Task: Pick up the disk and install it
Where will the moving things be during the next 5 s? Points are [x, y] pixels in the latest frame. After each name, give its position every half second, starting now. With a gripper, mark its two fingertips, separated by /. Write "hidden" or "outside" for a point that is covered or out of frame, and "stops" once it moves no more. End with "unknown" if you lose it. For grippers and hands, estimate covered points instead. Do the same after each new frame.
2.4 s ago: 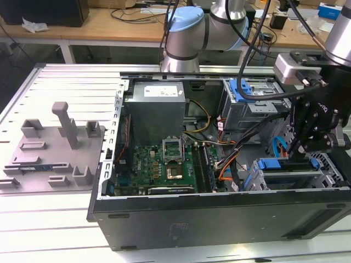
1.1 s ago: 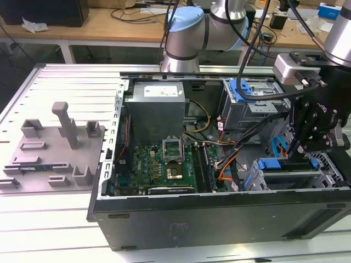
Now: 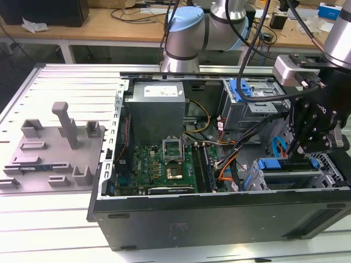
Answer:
gripper: [292, 154]/[293, 156] [291, 153]/[292, 156] [291, 153]/[292, 156] [291, 153]/[292, 156] [291, 154]/[292, 156] [291, 154]/[292, 157] [290, 155]/[291, 158] [289, 155]/[290, 158] [294, 141]/[301, 153] [299, 133]/[307, 146] [302, 128]/[311, 141]

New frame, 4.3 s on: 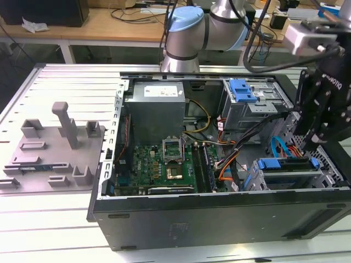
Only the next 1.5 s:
gripper: [298, 134]/[306, 148] [300, 130]/[309, 143] [303, 127]/[312, 140] [305, 128]/[311, 137]

